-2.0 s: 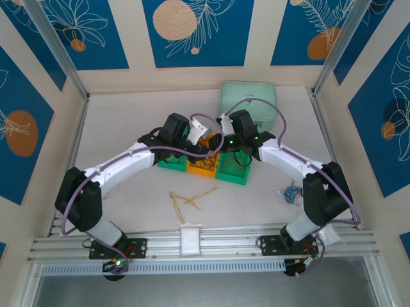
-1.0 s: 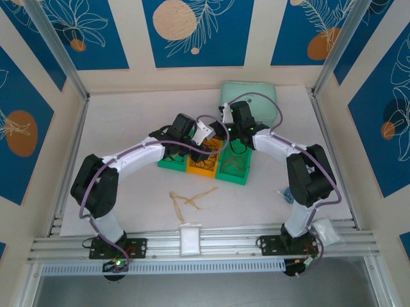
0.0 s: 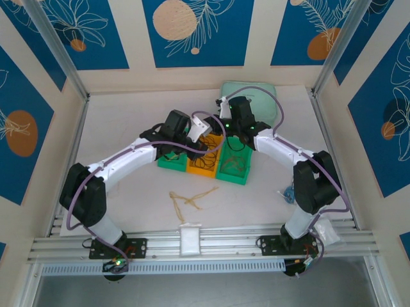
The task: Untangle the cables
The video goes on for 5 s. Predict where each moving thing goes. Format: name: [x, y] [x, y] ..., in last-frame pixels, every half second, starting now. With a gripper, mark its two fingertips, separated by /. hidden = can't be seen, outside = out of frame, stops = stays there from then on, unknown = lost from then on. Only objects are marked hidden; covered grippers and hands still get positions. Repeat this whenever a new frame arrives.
robot's left gripper: [207, 150]/[207, 150] [207, 154]/[208, 154] [205, 159]/[210, 162] [184, 138]/[190, 141] [169, 162]/[176, 164] [164, 184]/[171, 184] [160, 184]/[167, 184] stops
robot's right gripper: [202, 125]/[202, 125] [205, 132]/[205, 132] [209, 135]/[209, 135] [211, 141]/[211, 141] [214, 142]/[217, 141] [202, 187]/[203, 185] [189, 203]/[190, 200] [188, 202]/[189, 199] [187, 199]/[187, 199] [187, 193]/[187, 193] [183, 200]/[186, 196]

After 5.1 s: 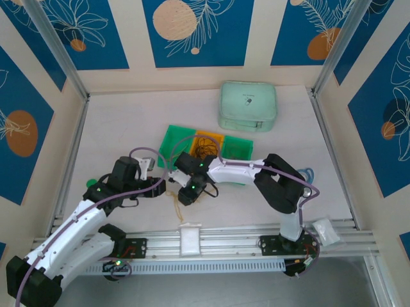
yellow cable: [181, 198] [180, 198] [179, 196] [177, 188] [173, 176] [170, 170] [170, 168] [171, 169] [172, 169] [171, 168] [169, 167]
yellow cable: [176, 205] [176, 205] [175, 204] [171, 196] [167, 185] [166, 179] [169, 179] [170, 182] [170, 181] [170, 180] [170, 178]
robot's left gripper: [158, 185]/[165, 184] [158, 184]/[165, 184] [156, 184]/[163, 184] [156, 184]/[163, 184] [157, 177]/[160, 177] [157, 171]/[161, 172] [156, 164]/[160, 165] [157, 162]/[163, 163] [163, 162]/[163, 163] stops
robot's right gripper: [184, 202]/[187, 198] [184, 202]/[187, 197] [183, 198]/[184, 197] [185, 194]/[185, 194] [181, 179]/[181, 179] [180, 176]/[180, 176] [182, 177]/[182, 177] [181, 179]/[182, 179] [180, 178]/[180, 178] [182, 176]/[182, 175] [185, 175]/[187, 172]

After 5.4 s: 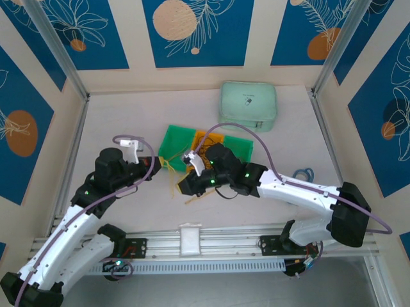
yellow cable: [170, 177] [171, 175] [171, 174] [172, 173] [176, 172] [179, 172] [177, 172] [175, 171] [173, 171] [173, 171] [177, 171]
robot's right gripper: [177, 186]/[179, 183] [175, 187]/[177, 184] [173, 182]/[174, 181] [177, 179]/[178, 178] [198, 174]/[198, 174] [199, 178]/[202, 177] [188, 177]/[191, 175] [183, 178]/[185, 176] [181, 179]/[184, 176] [183, 180]/[183, 179] [190, 185]/[190, 185]

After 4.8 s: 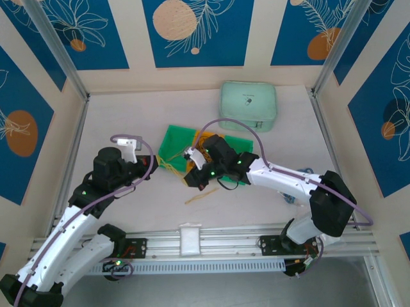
yellow cable: [168, 166] [165, 161] [166, 155] [170, 148] stops
yellow cable: [173, 171] [182, 171] [192, 170] [203, 167] [210, 166] [212, 166] [212, 165] [205, 154] [186, 145] [176, 142] [175, 147]
robot's left gripper: [158, 157]/[158, 157] [157, 153]/[157, 153] [157, 148]/[157, 148] [161, 130]/[161, 130] [169, 129]/[170, 129] [174, 134]/[175, 134] [172, 132]/[180, 135] [161, 126]/[171, 129] [141, 149]/[153, 150] [134, 156]/[147, 157] [134, 159]/[147, 160]
robot's right gripper: [184, 180]/[185, 180] [199, 188]/[199, 188] [206, 181]/[206, 180] [213, 175]/[213, 175] [217, 175]/[217, 175] [218, 176]/[218, 176] [218, 176]/[219, 176] [212, 167]/[212, 167] [186, 157]/[187, 157] [175, 149]/[176, 149] [174, 149]/[176, 149]

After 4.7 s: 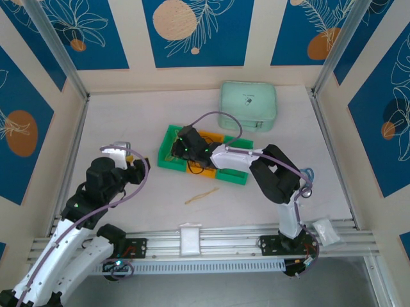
yellow cable: [176, 142] [174, 151] stops
robot's left gripper: [134, 157]/[147, 158] [134, 159]/[147, 160] [142, 164]/[152, 166] [152, 166]/[161, 169] [179, 189]/[187, 196] [187, 193]/[194, 199] [189, 195]/[194, 200] [191, 196]/[196, 201] stops
robot's right gripper: [175, 149]/[176, 149] [174, 150]/[176, 150] [176, 138]/[178, 138] [197, 147]/[199, 147] [241, 155]/[244, 155] [246, 159]/[248, 159] [247, 159]/[249, 160] stops

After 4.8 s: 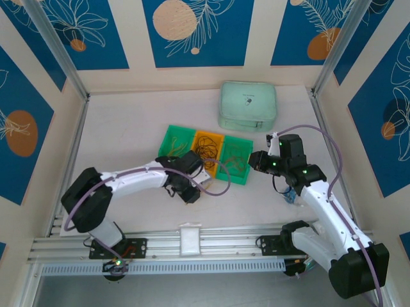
yellow cable: [201, 193] [201, 192] [201, 192] [200, 191] [200, 192] [193, 187] [177, 178] [189, 185] stops
robot's left gripper: [193, 197]/[195, 199] [189, 197]/[193, 201] [184, 202]/[188, 206] [185, 204]/[187, 207] [186, 204]/[186, 204] [186, 197]/[186, 198] [163, 172]/[165, 172] [167, 165]/[170, 166] [148, 158]/[164, 159] [128, 158]/[151, 159] [126, 160]/[149, 160]
robot's right gripper: [250, 159]/[252, 159] [250, 159]/[252, 159] [250, 158]/[252, 159] [251, 160]/[253, 160] [252, 160]/[253, 161] [251, 160]/[253, 161] [243, 162]/[245, 162] [224, 167]/[227, 167] [190, 179]/[194, 176] [178, 185]/[181, 180] [177, 183]/[180, 178]

